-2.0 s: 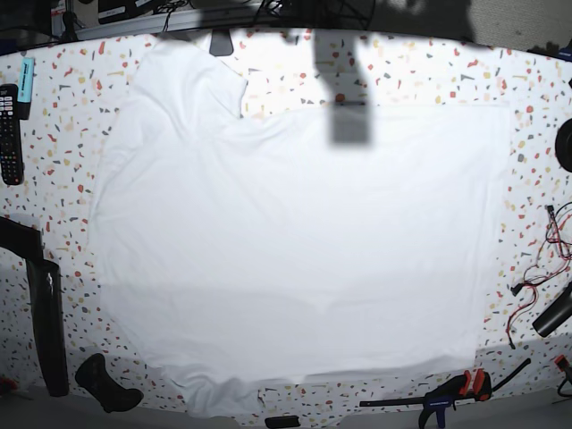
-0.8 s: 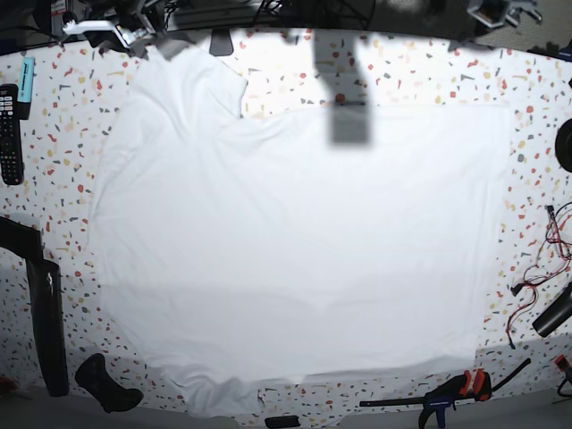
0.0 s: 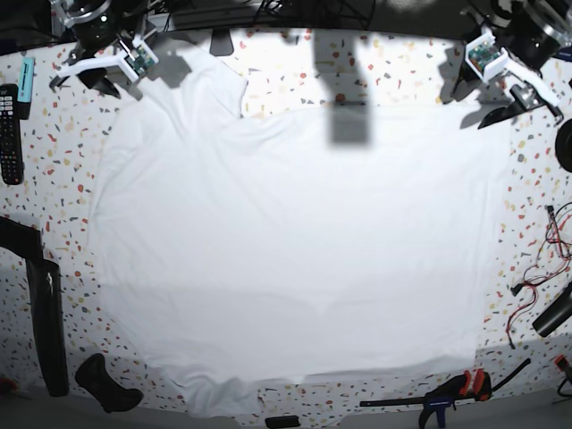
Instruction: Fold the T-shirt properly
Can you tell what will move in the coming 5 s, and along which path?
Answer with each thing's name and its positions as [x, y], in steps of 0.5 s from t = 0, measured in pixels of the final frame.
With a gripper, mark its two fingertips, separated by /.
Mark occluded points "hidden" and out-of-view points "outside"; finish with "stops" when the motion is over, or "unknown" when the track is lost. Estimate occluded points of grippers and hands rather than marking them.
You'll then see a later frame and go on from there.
robot's left gripper: [478, 121]/[459, 95] [486, 109]/[475, 85] [492, 116]/[486, 94] [485, 114]/[481, 96] [484, 109]/[484, 109] stops
robot's right gripper: [154, 76]/[134, 97] [149, 78]/[129, 100] [148, 89]/[128, 110] [180, 48]/[167, 74] [187, 45]/[175, 72] [189, 40]/[177, 68] [208, 28]/[201, 55] [194, 33]/[187, 58] [210, 32]/[203, 54] [187, 41]/[182, 62] [173, 64]/[170, 73]

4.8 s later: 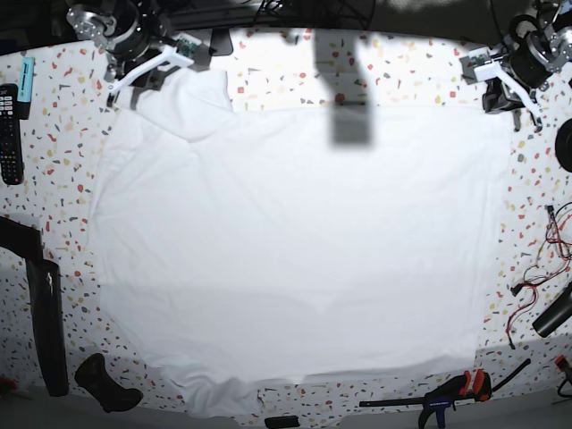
white T-shirt: [286, 238] [286, 238] [286, 238] [286, 238] [286, 238] [286, 238] [286, 239] [287, 239] [287, 240] [288, 244] [288, 256]
robot's left gripper: [484, 109]/[484, 108] [484, 109]/[484, 108] [484, 109]/[484, 108] [484, 109]/[484, 108] [484, 109]/[484, 108] [484, 109]/[484, 108] [484, 109]/[484, 108] [484, 109]/[484, 108] [484, 109]/[484, 108] [484, 109]/[484, 109] [497, 154]/[497, 154]
robot's right gripper: [169, 59]/[163, 79] [173, 68]/[173, 68] [179, 49]/[173, 72] [172, 57]/[164, 79] [181, 61]/[172, 86] [191, 45]/[184, 70] [208, 52]/[200, 77] [184, 70]/[177, 93] [183, 79]/[182, 81] [179, 113]/[177, 114] [181, 152]/[180, 154]

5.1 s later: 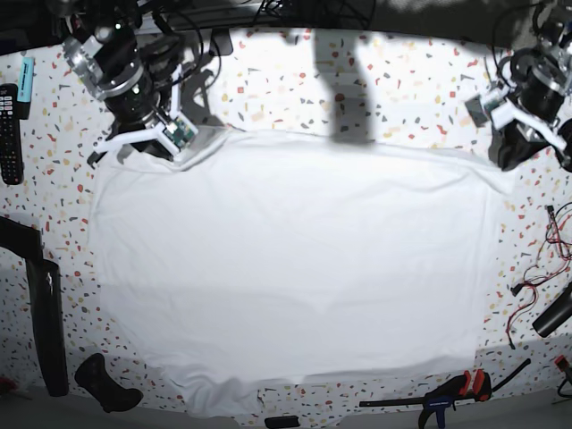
white T-shirt: [288, 258] [288, 275] [288, 281] [288, 283] [289, 290] stops
robot's left gripper: [500, 166]/[500, 166] [485, 219]/[484, 218] [495, 234]/[494, 234] [488, 243]/[487, 243] [494, 258]/[493, 258] [485, 258]/[484, 257] [486, 274]/[486, 274] [481, 273]/[480, 273] [495, 279]/[482, 273] [508, 282]/[494, 279] [459, 340]/[442, 336]
robot's right gripper: [186, 159]/[184, 161] [201, 241]/[199, 243] [184, 265]/[182, 266] [213, 283]/[212, 285] [214, 330]/[212, 332] [243, 318]/[241, 319] [240, 314]/[239, 316] [235, 333]/[221, 356] [251, 333]/[231, 351] [274, 302]/[253, 319] [279, 307]/[257, 322]

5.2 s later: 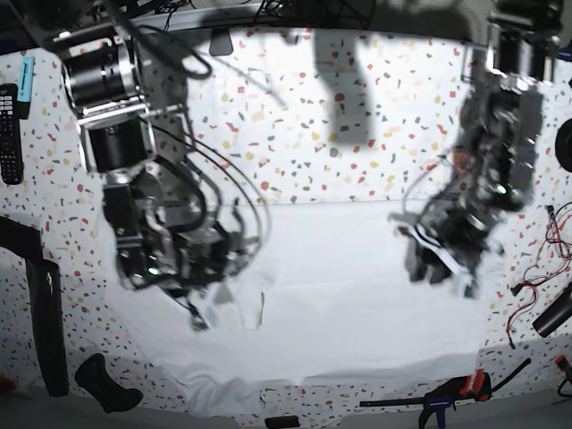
white T-shirt: [290, 292] [290, 292] [290, 293] [290, 293] [290, 291] [290, 281] [288, 259] [285, 233] [282, 225] [282, 219] [280, 203]
robot's left gripper: [427, 286]/[410, 283] [438, 241]/[424, 237] [438, 232]/[424, 229] [431, 232]/[417, 229] [431, 228]/[417, 226] [429, 202]/[414, 198] [444, 180]/[429, 175] [431, 142]/[415, 135] [441, 213]/[424, 205] [440, 163]/[427, 158] [427, 109]/[415, 103]
robot's right gripper: [244, 290]/[221, 300] [198, 258]/[177, 267] [169, 264]/[147, 274] [184, 247]/[163, 257] [187, 243]/[166, 253] [202, 212]/[181, 226] [186, 184]/[164, 196] [170, 148]/[147, 161] [158, 140]/[134, 152] [154, 138]/[131, 150] [134, 128]/[112, 141]

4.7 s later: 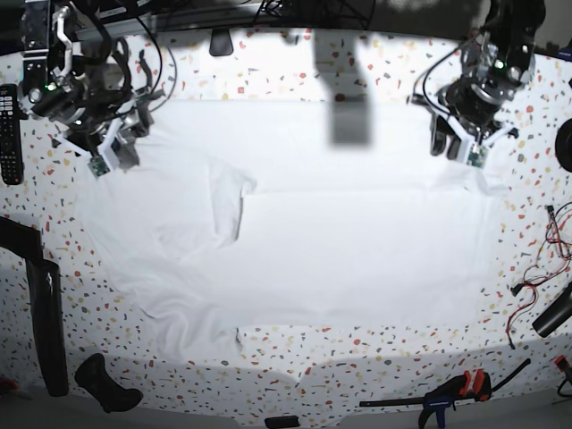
white T-shirt: [282, 214] [278, 196] [277, 181] [277, 169] [277, 161] [273, 164] stops
robot's left gripper: [433, 138]/[421, 132] [425, 99]/[412, 92] [427, 91]/[414, 85] [425, 71]/[412, 65] [427, 73]/[414, 66] [428, 90]/[415, 83] [424, 113]/[409, 105] [423, 145]/[409, 137] [433, 240]/[417, 232] [448, 324]/[430, 316] [460, 357]/[441, 350]
robot's right gripper: [139, 137]/[117, 150] [136, 115]/[114, 129] [140, 93]/[118, 110] [141, 75]/[119, 92] [146, 74]/[123, 93] [146, 97]/[123, 116] [149, 105]/[124, 123] [158, 183]/[131, 201] [154, 250]/[124, 267] [143, 295]/[112, 312] [137, 310]/[106, 326]

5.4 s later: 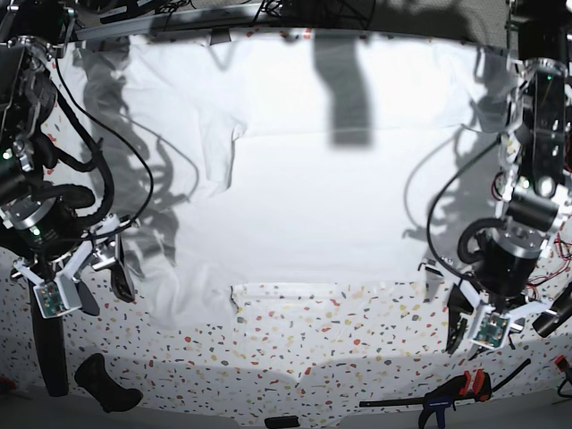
robot's left gripper: [463, 352]/[447, 345] [489, 349]/[477, 345] [513, 296]/[497, 296] [497, 262]/[482, 266] [466, 253]/[453, 258] [462, 257]/[460, 258] [460, 258]/[458, 258] [461, 261]/[460, 262] [461, 261]/[459, 261] [460, 263]/[459, 263] [456, 276]/[454, 276]
robot's right gripper: [137, 310]/[106, 326] [137, 310]/[106, 326] [136, 305]/[106, 321] [136, 302]/[105, 318] [136, 301]/[105, 318] [136, 301]/[105, 317] [104, 306]/[79, 309] [133, 281]/[113, 291] [145, 267]/[126, 278] [135, 271]/[135, 272] [141, 290]/[141, 290]

